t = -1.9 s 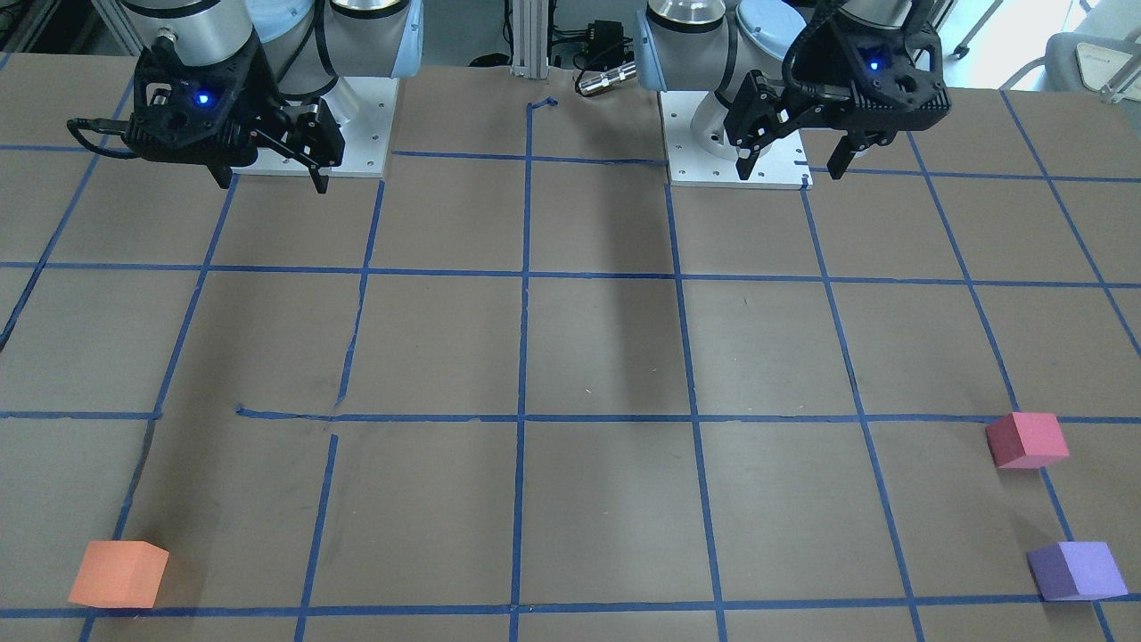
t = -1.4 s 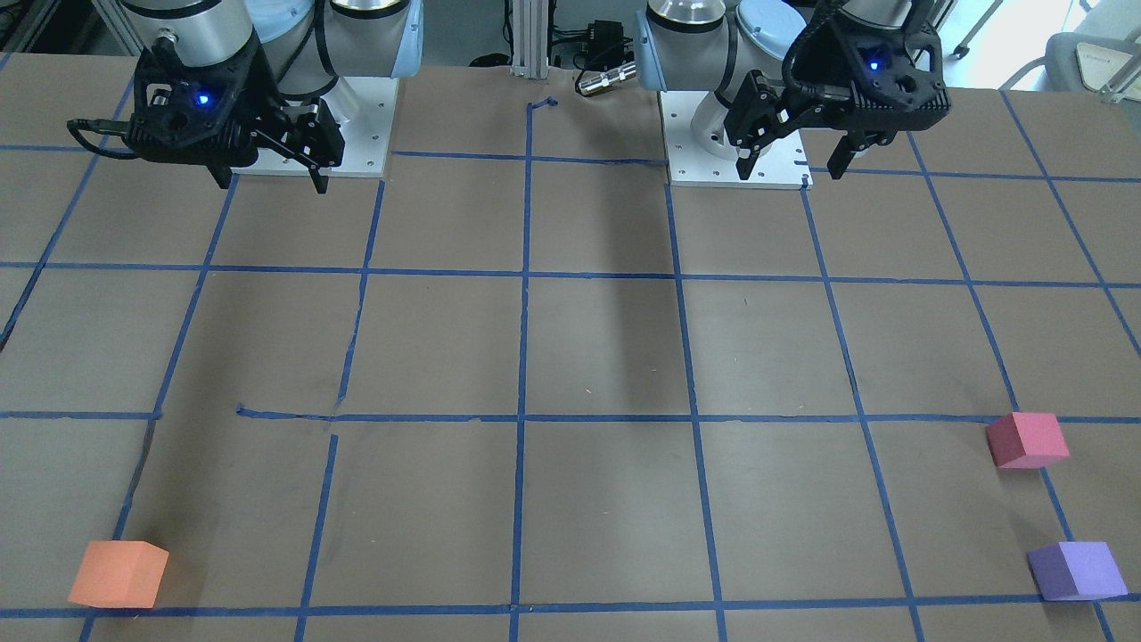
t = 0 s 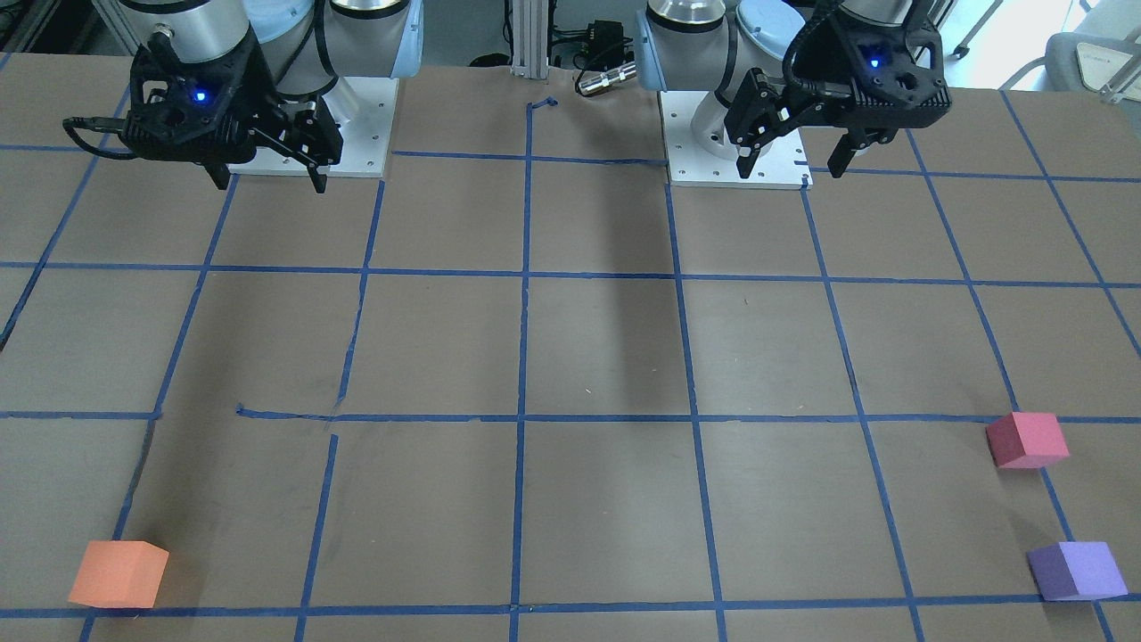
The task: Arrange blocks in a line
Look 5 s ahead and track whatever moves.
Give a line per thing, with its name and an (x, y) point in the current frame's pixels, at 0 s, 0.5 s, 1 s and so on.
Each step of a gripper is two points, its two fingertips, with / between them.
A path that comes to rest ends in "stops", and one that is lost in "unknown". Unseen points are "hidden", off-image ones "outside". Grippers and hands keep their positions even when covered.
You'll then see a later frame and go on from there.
orange block: (119, 574) (119, 574) (119, 574) (119, 574) (119, 574) (119, 574) (118, 574) (116, 573) (142, 562) (262, 534) (409, 518)
robot's right gripper: (317, 188)/(228, 186) (287, 209)/(197, 206) (205, 319)/(112, 318) (150, 411)/(59, 416) (159, 491)/(74, 499) (157, 530)/(74, 542) (155, 556)/(72, 569) (149, 576)/(80, 587) (152, 564)/(100, 571) (313, 521)/(263, 527) (468, 506)/(424, 514)

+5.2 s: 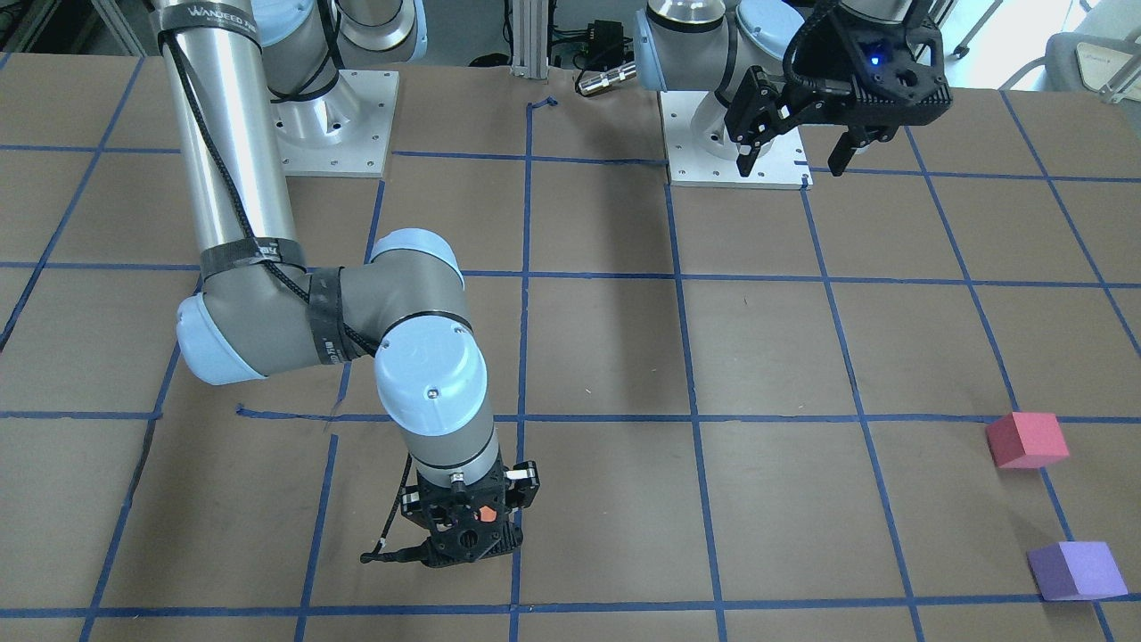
orange block: (478, 510) (528, 507) (548, 501) stops
robot's left gripper: (828, 172)/(745, 173) (827, 172)/(744, 173) (827, 172)/(744, 173) (828, 172)/(745, 173) (827, 172)/(744, 173) (820, 213)/(737, 214) (728, 376)/(649, 379) (650, 460)/(571, 462) (613, 483)/(540, 483) (593, 489)/(522, 489) (589, 490)/(520, 489)
robot's right gripper: (504, 512)/(462, 521) (553, 508)/(512, 516) (575, 497)/(535, 504) (587, 490)/(522, 500) (541, 461)/(461, 466) (392, 353)/(298, 357) (341, 246)/(252, 245) (346, 226)/(259, 224) (338, 226)/(251, 223) (306, 232)/(215, 221) (302, 217)/(209, 208)

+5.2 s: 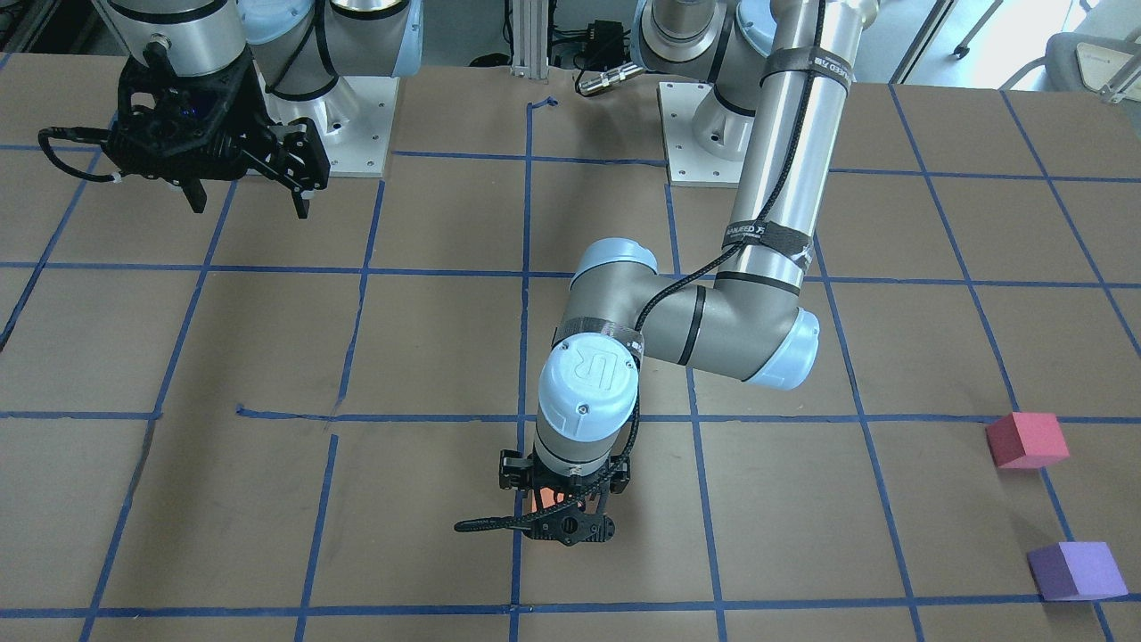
orange block: (556, 499) (559, 499) (663, 488) (779, 476) (894, 463) (1010, 445) (1056, 469) (1076, 503) (1067, 502) (1060, 504) (1054, 510)
robot's left gripper: (588, 492)/(526, 490) (575, 497)/(538, 495) (620, 493)/(585, 494) (755, 486)/(719, 488) (901, 459)/(869, 462) (1037, 430)/(1005, 428) (1100, 477)/(1068, 475) (1098, 494)/(1067, 494) (1086, 495)/(1056, 495) (1078, 502)/(1048, 502) (1068, 503)/(1039, 503)
robot's right gripper: (301, 213)/(206, 207) (296, 214)/(203, 211) (300, 203)/(211, 194) (308, 186)/(222, 177) (316, 202)/(231, 193) (305, 246)/(217, 238) (308, 242)/(221, 233) (318, 228)/(233, 222) (318, 218)/(234, 211) stops

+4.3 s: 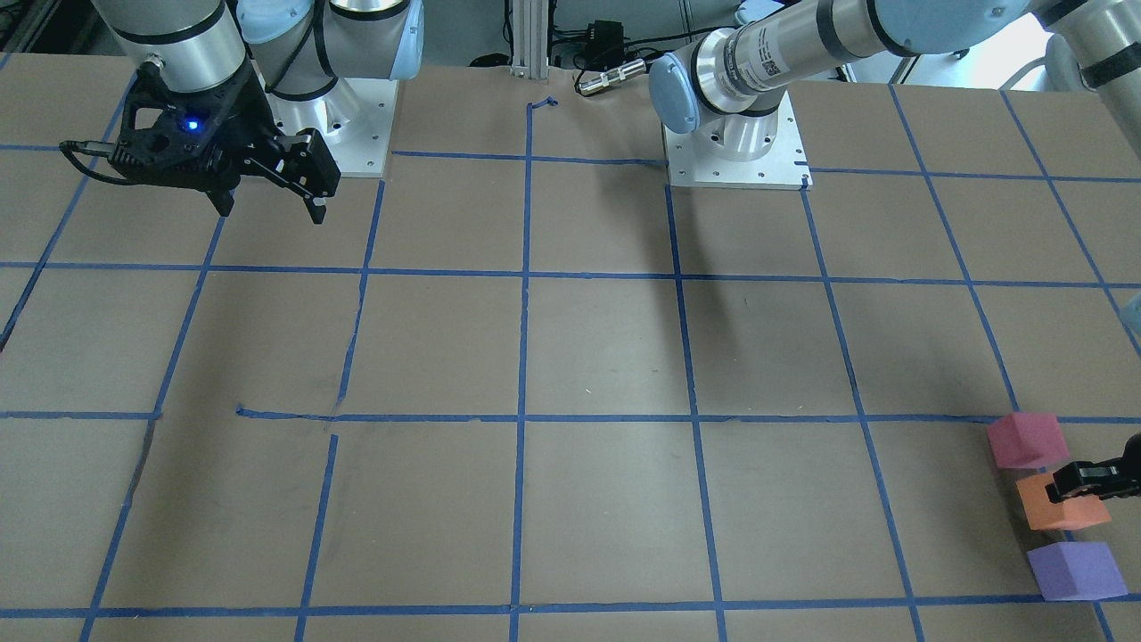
robot's left gripper: (1079, 496)/(1050, 496) (1073, 505)/(1044, 505) (1065, 503)/(1036, 503) (1072, 508)/(1037, 508) (1093, 495)/(1030, 493) (1121, 429)/(1053, 425) outside/(1076, 301) (1082, 252)/(999, 253) (902, 261)/(811, 269) (847, 242)/(753, 246) (839, 246)/(746, 247)

